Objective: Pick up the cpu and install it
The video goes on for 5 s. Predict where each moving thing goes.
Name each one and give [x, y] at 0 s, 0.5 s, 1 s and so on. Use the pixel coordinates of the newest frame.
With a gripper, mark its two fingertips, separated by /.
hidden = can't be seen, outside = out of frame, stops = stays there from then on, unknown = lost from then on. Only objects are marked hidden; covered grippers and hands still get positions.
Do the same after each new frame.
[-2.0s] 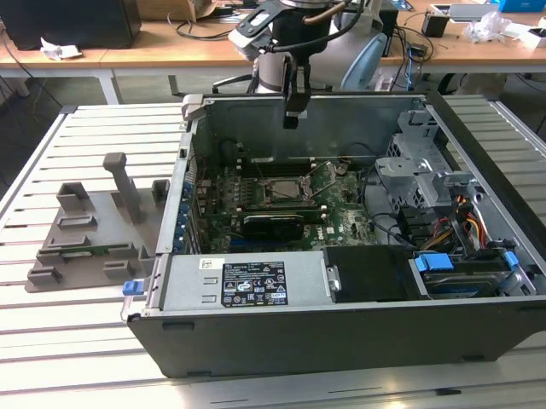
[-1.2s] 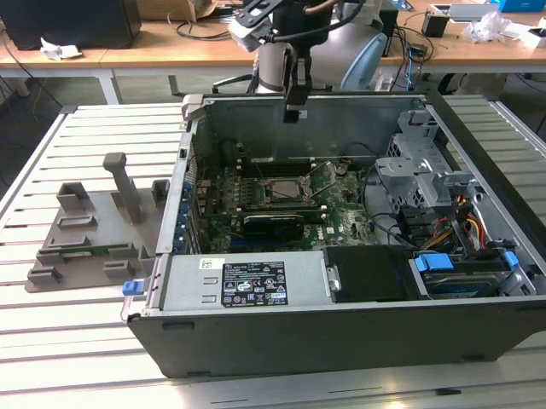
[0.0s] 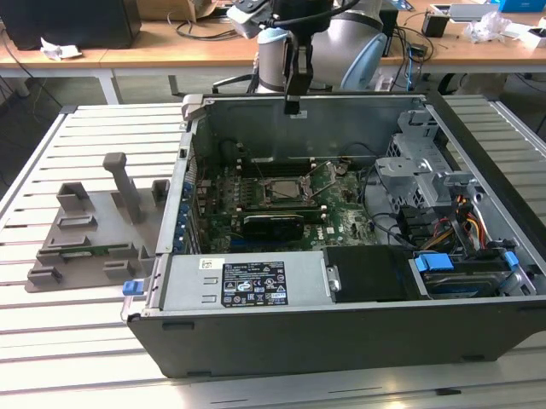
black robot gripper: [292, 114]/[292, 111] [292, 111]/[292, 107] [292, 107]/[292, 103] [292, 103]/[292, 100] [293, 99]/[293, 96] [302, 98]/[302, 94] [319, 97]/[318, 94] [332, 97]/[331, 94] [343, 97]/[342, 93] [354, 97]/[353, 93] [365, 96]/[364, 93]

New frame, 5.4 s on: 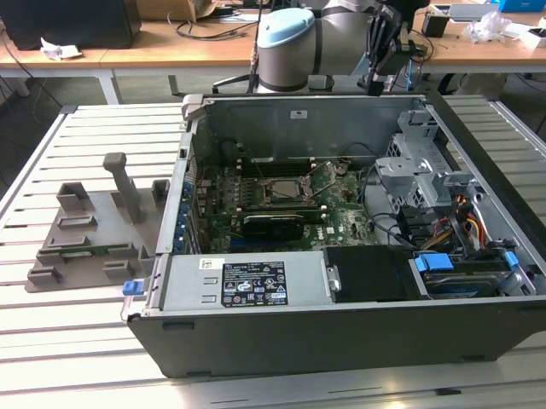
black robot gripper: [374, 96]/[373, 93] [376, 99]/[375, 96] [378, 102]/[377, 99] [381, 105]/[379, 101] [378, 107]/[377, 104] [376, 109]/[374, 106] [375, 112]/[373, 109] [374, 114]/[373, 111] [374, 116]/[373, 112] stops

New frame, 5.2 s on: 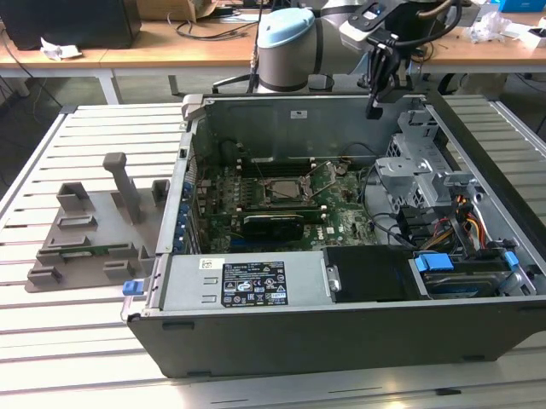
black robot gripper: [373, 119]/[372, 116] [373, 121]/[372, 117] [373, 122]/[371, 119] [372, 124]/[370, 121] [372, 126]/[370, 122] [371, 127]/[369, 124] [371, 129]/[369, 125] [370, 130]/[369, 127] [368, 134]/[367, 131] [366, 138]/[365, 134] [363, 141]/[363, 138]

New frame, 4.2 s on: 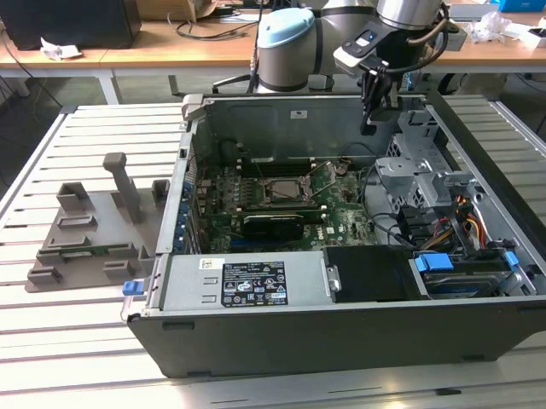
black robot gripper: [368, 135]/[366, 132] [365, 139]/[364, 136] [363, 142]/[362, 138] [363, 143]/[362, 140] [363, 144]/[362, 141] [363, 146]/[362, 142] [363, 147]/[362, 144] [363, 149]/[361, 145] [362, 151]/[361, 148] [361, 154]/[360, 150] [356, 160]/[355, 156]

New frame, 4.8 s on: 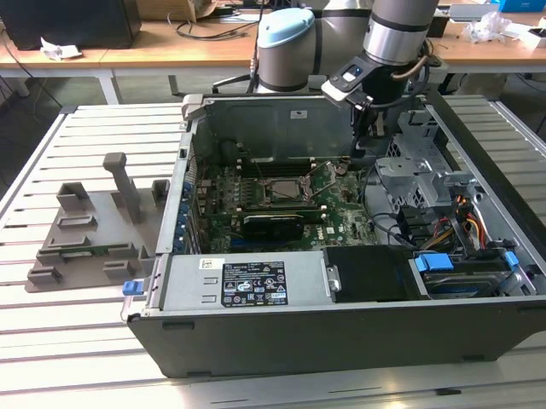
black robot gripper: [357, 158]/[357, 154] [354, 162]/[353, 159] [351, 167]/[350, 163] [347, 169]/[346, 166] [344, 171]/[343, 168] [341, 172]/[340, 168] [338, 172]/[337, 168] [336, 172]/[335, 169] [333, 172]/[332, 169] [331, 172]/[330, 169] [329, 172]/[328, 169]

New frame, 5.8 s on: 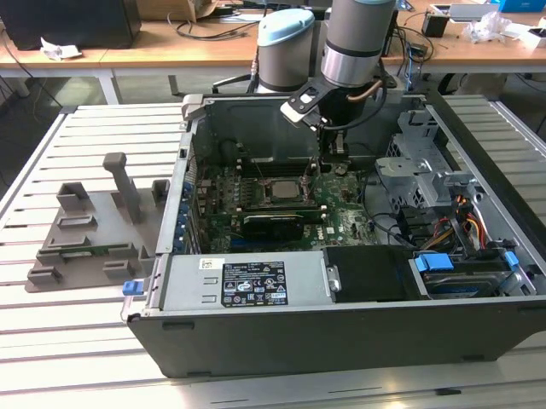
metal CPU socket retention plate: [311, 177] [310, 177] [309, 177] [308, 177] [306, 177] [301, 180] [295, 184] [290, 187] stops
black robot gripper: [325, 172]/[324, 169] [323, 172]/[322, 169] [321, 173]/[320, 169] [319, 173]/[318, 169] [317, 173]/[316, 170] [315, 173]/[314, 170] [313, 173]/[312, 170] [311, 174]/[310, 170] [308, 174]/[308, 170] [305, 174]/[305, 170] [303, 174]/[303, 170]

